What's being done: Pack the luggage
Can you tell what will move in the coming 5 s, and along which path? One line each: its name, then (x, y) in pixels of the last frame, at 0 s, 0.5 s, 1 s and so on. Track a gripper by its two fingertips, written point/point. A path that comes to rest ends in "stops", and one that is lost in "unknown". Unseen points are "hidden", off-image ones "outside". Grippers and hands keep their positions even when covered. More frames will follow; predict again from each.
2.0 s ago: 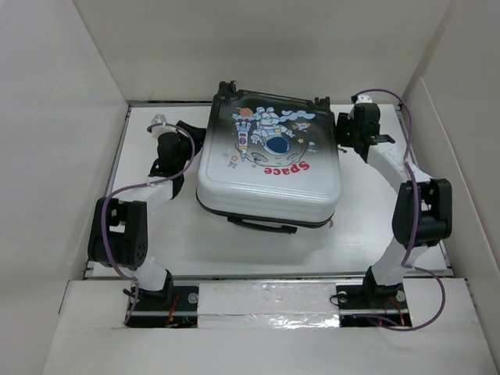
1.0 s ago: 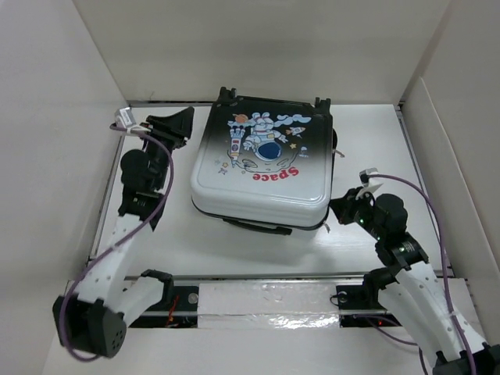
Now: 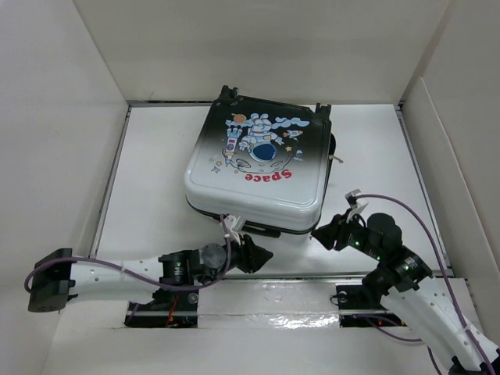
black and white suitcase with astronaut print: (260, 162) (262, 159) (266, 154) (274, 143) (272, 142) (272, 142) (273, 142) (307, 148) (313, 153) stops
robot's left gripper: (265, 248)/(270, 250) (269, 231)/(274, 233) (277, 219)/(281, 220) (300, 202)/(304, 203) (279, 202)/(290, 204) (172, 170)/(180, 162) (194, 166)/(201, 158) (229, 176)/(237, 170) (228, 181)/(241, 173) (235, 118)/(248, 108) (251, 106)/(262, 95)
robot's right gripper: (310, 232)/(317, 228) (304, 234)/(312, 231) (307, 226)/(309, 225) (315, 219)/(318, 219) (301, 219)/(303, 219) (302, 218)/(304, 218) (296, 219)/(298, 218) (252, 217)/(254, 215) (252, 229)/(254, 226) (271, 253)/(271, 253) (290, 239)/(297, 235)

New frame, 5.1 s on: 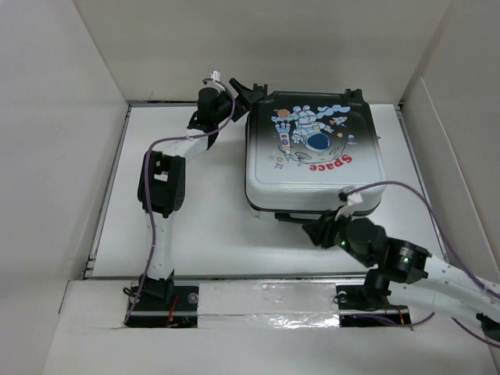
black and white suitcase with astronaut print: (314, 155) (314, 155) (302, 158) (287, 162) (286, 160) (289, 153) (288, 148) (284, 144) (283, 143) stops
robot's left gripper: (249, 107)/(260, 96) (221, 141)/(230, 132) (237, 177)/(246, 172) (259, 217)/(270, 218) (265, 210)/(276, 210) (262, 204)/(272, 203) (278, 219)/(284, 220) (298, 208)/(304, 209) (291, 205)/(297, 207) (278, 215)/(284, 216) (286, 211)/(291, 212)
robot's right gripper: (303, 222)/(310, 220) (405, 126)/(405, 127) (363, 128)/(365, 128) (303, 103)/(308, 103) (289, 80)/(306, 80) (361, 156)/(361, 156) (343, 189)/(343, 189) (335, 193)/(338, 193) (323, 214)/(330, 213) (311, 214)/(318, 209) (312, 210)/(315, 209)

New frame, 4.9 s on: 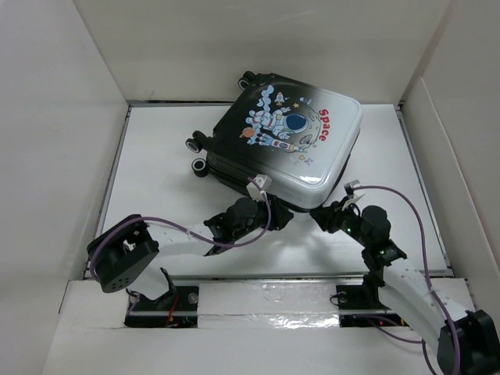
black and white suitcase with astronaut print: (281, 141) (280, 139) (284, 137) (284, 138) (284, 140) (284, 140) (285, 141) (298, 151) (284, 153) (300, 147) (314, 141)
robot's left gripper: (284, 212)/(290, 213) (291, 204)/(297, 205) (299, 201)/(304, 203) (241, 183)/(260, 181) (185, 141)/(199, 124) (202, 136)/(212, 120) (205, 130)/(209, 120) (217, 156)/(223, 148) (211, 186)/(219, 179) (253, 193)/(262, 188) (279, 183)/(287, 180)
robot's right gripper: (311, 210)/(316, 208) (314, 208)/(314, 208) (304, 215)/(304, 215) (286, 216)/(286, 216) (286, 218)/(286, 218) (286, 219)/(286, 219) (286, 219)/(286, 219) (273, 214)/(273, 214) (233, 225)/(233, 225) (272, 224)/(272, 224) (281, 214)/(281, 214)

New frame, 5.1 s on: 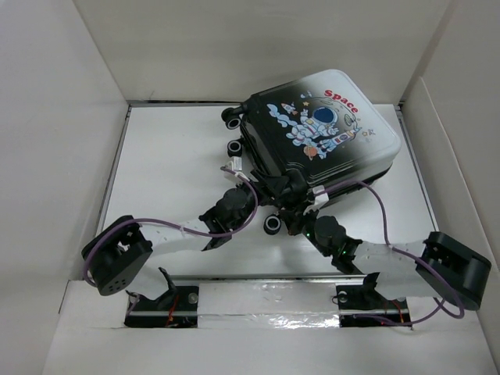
black and white suitcase with astronaut print: (316, 140) (314, 141) (314, 141) (314, 141) (314, 141) (313, 140) (300, 137) (285, 138) (277, 138) stops
robot's left gripper: (278, 182)/(286, 179) (250, 176)/(267, 172) (207, 130)/(222, 125) (211, 112)/(231, 116) (228, 112)/(239, 118) (233, 113)/(240, 118) (213, 133)/(221, 133) (202, 142)/(205, 141) (195, 136)/(202, 134) (192, 157)/(210, 151) (203, 165)/(217, 160)
robot's right gripper: (279, 211)/(279, 211) (281, 214)/(281, 214) (285, 217)/(285, 217) (276, 229)/(285, 223) (280, 229)/(290, 222) (313, 206)/(313, 206) (334, 178)/(335, 178) (334, 178)/(337, 178) (318, 209)/(326, 207) (308, 202)/(318, 200) (309, 198)/(314, 197)

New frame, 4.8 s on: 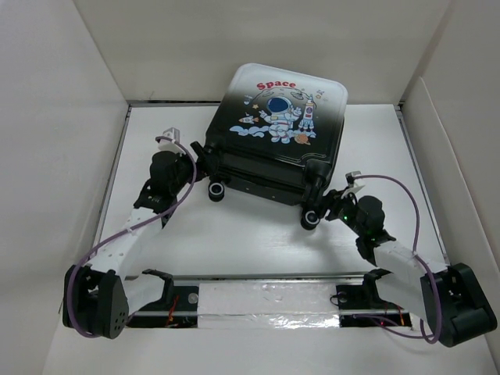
black and white suitcase with astronaut print: (277, 138) (276, 136) (292, 138) (298, 145) (294, 151) (298, 151) (303, 150) (305, 149) (305, 149) (302, 151) (300, 152)
robot's left gripper: (199, 164)/(217, 158) (207, 161)/(216, 159) (223, 161)/(233, 158) (246, 173)/(254, 172) (226, 178)/(234, 175) (242, 192)/(248, 189) (253, 190)/(255, 186) (256, 190)/(257, 186) (255, 191)/(255, 186) (247, 194)/(248, 188) (217, 173)/(229, 167)
robot's right gripper: (307, 199)/(317, 197) (306, 198)/(307, 198) (294, 206)/(295, 206) (257, 192)/(258, 191) (215, 191)/(216, 190) (234, 217)/(247, 205) (253, 216)/(270, 204) (241, 200)/(261, 188) (235, 196)/(255, 186) (230, 198)/(248, 188) (236, 194)/(249, 186)

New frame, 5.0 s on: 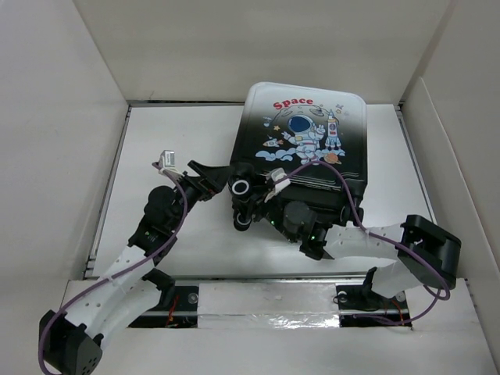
robot's left gripper: (218, 174)/(231, 167) (221, 208)/(223, 207) (235, 208)/(244, 208) (235, 196)/(245, 196) (245, 196)/(245, 196) (228, 191)/(228, 191) (218, 174)/(218, 174) (220, 170)/(220, 170) stops
robot's right gripper: (235, 194)/(249, 186) (238, 195)/(250, 186) (238, 195)/(250, 186) (239, 194)/(251, 185) (241, 191)/(254, 183) (245, 191)/(256, 183) (257, 187)/(258, 186) (227, 193)/(247, 180) (218, 181)/(237, 175) (225, 205)/(244, 200) (214, 192)/(232, 189)

